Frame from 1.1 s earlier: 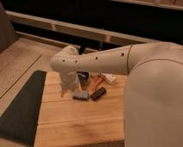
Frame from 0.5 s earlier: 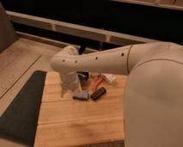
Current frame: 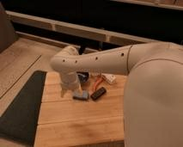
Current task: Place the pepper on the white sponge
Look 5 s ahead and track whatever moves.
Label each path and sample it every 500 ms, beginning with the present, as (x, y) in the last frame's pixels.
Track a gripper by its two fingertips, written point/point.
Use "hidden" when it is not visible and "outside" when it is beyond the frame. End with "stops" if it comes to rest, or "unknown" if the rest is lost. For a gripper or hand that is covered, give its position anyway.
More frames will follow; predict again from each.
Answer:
robot's right gripper: (64, 97)/(82, 95) (64, 97)/(82, 95) (64, 97)/(82, 95) (75, 86)/(92, 84) (86, 74)/(103, 73) (90, 70)/(107, 71) (98, 69)/(113, 72) (98, 70)/(113, 73) (90, 79)/(104, 81) (92, 81)/(106, 82) (93, 83)/(106, 83)

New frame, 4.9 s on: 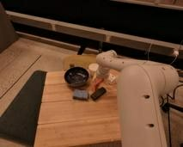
red chili pepper: (98, 84) (98, 84) (98, 84) (102, 84) (97, 77) (86, 81) (79, 87) (79, 89) (79, 92) (81, 96) (81, 97)
black rectangular block: (98, 94) (98, 94) (98, 94) (103, 96) stops
robot's right gripper: (93, 82)/(106, 83) (93, 83)/(106, 84) (97, 84)/(103, 84) (98, 84)/(102, 84) (93, 74)/(97, 75) (83, 76)/(87, 77) (75, 85)/(80, 85) (75, 86)/(80, 86) (75, 90)/(80, 89) (77, 92)/(82, 91) (79, 95)/(83, 95)

